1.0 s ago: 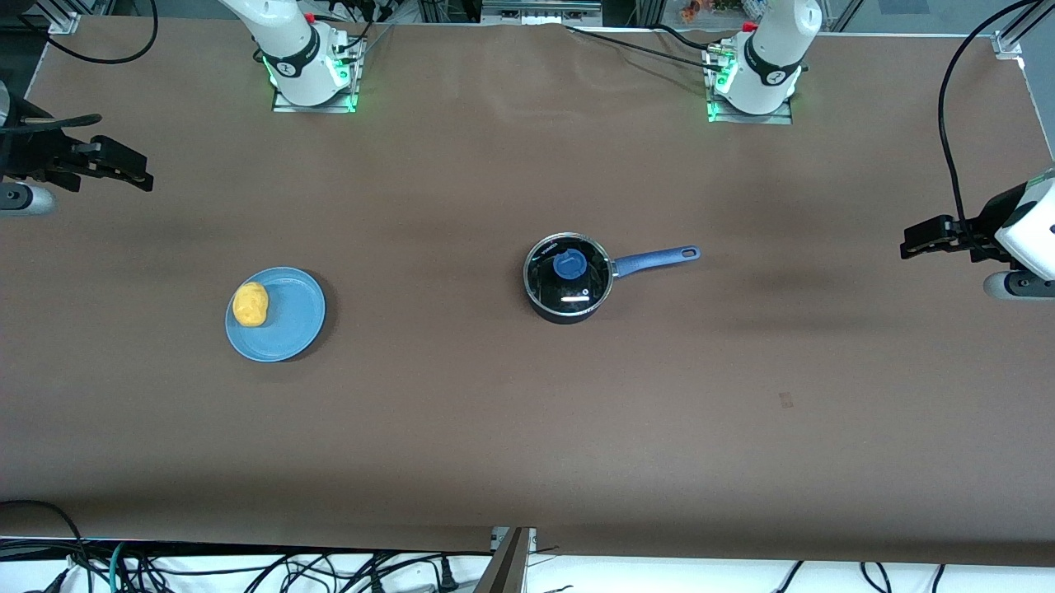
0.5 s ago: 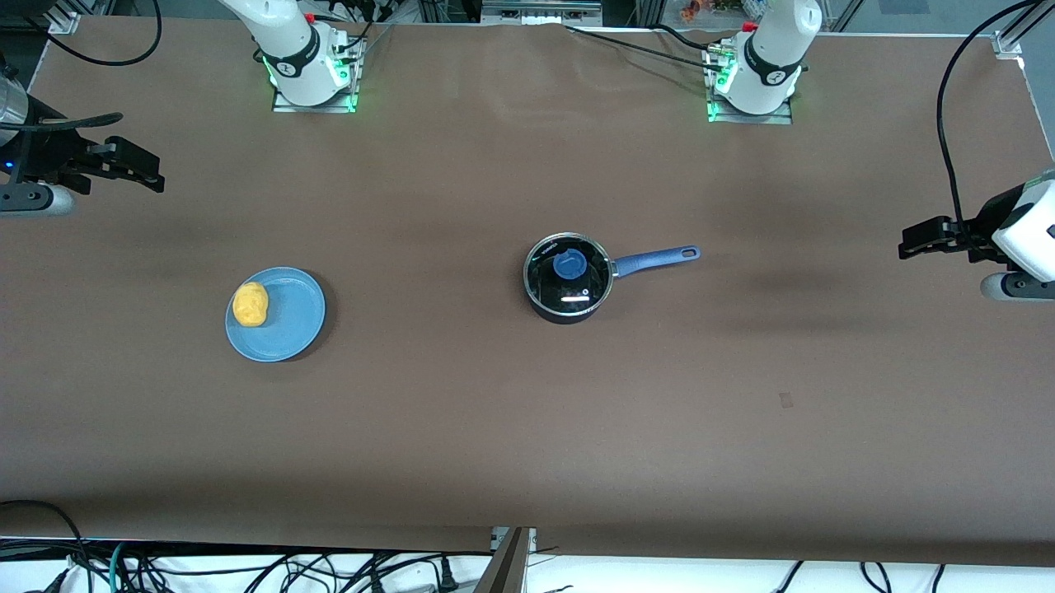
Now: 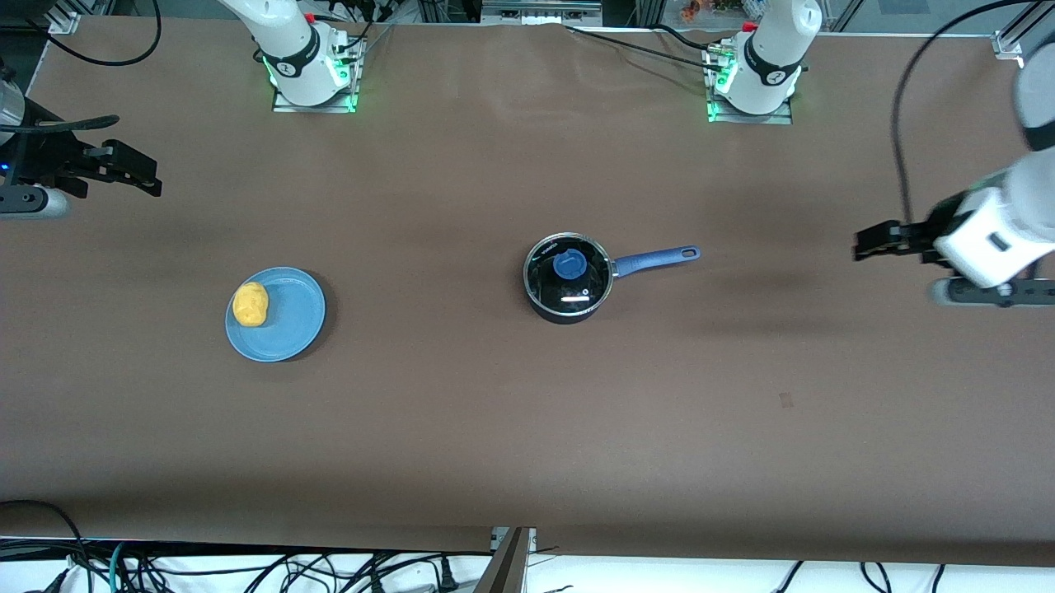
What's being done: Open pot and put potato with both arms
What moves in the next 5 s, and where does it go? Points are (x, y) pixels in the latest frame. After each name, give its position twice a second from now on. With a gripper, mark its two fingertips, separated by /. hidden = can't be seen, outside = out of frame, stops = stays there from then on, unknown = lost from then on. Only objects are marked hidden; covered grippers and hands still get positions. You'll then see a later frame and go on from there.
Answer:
glass lid with blue knob: (567, 273) (567, 273) (567, 273) (567, 273) (567, 273) (568, 273) (640, 305) (811, 341) (837, 341) stops
robot's left gripper: (852, 255)/(915, 255) (694, 277)/(752, 265) (568, 286)/(618, 275) (546, 280)/(591, 273) (544, 272)/(583, 266) (549, 270)/(580, 265) (625, 294)/(660, 293) (811, 335)/(848, 338) (844, 336)/(875, 338) (837, 338)/(874, 341) (904, 318)/(961, 328)
robot's right gripper: (88, 192)/(155, 190) (94, 193)/(160, 192) (88, 192)/(154, 192) (92, 198)/(157, 198) (117, 226)/(179, 227) (182, 311)/(231, 312) (214, 317)/(258, 319) (236, 317)/(271, 321) (241, 316)/(271, 319) (238, 307)/(278, 310) (248, 304)/(275, 305)

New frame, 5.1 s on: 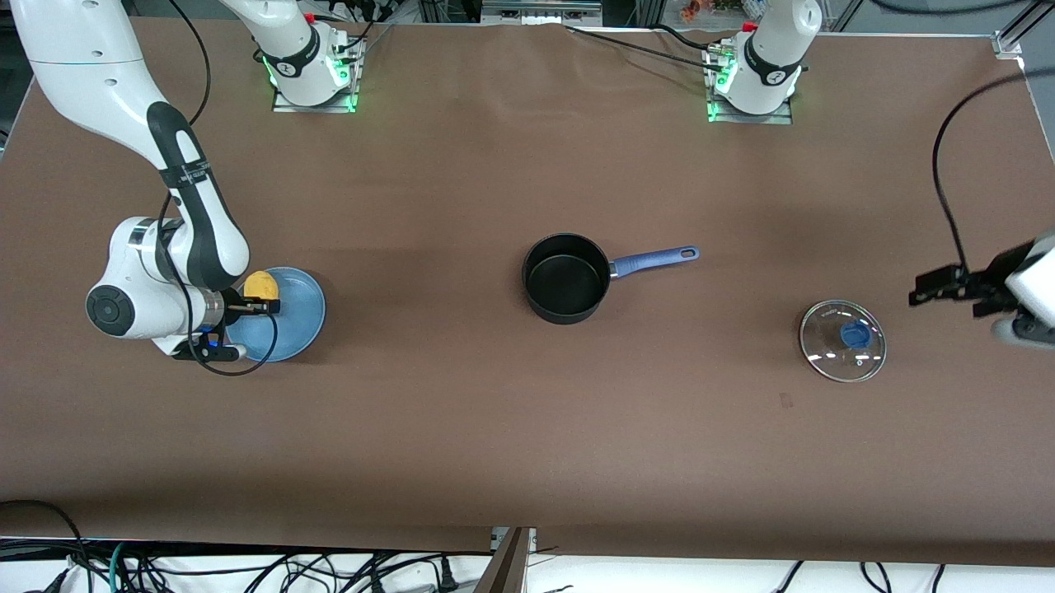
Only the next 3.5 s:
yellow potato: (260, 292) (366, 277) (472, 263) (575, 249) (572, 277) (564, 273) (577, 273) (577, 273)
robot's left gripper: (913, 300)/(973, 309) (898, 255)/(967, 262) stops
robot's right gripper: (248, 304)/(275, 305) (269, 297)/(297, 302) (433, 273)/(455, 290) (561, 250)/(578, 271) (561, 252)/(585, 283) (523, 269)/(553, 302) (333, 207)/(382, 234) (99, 162)/(168, 162)

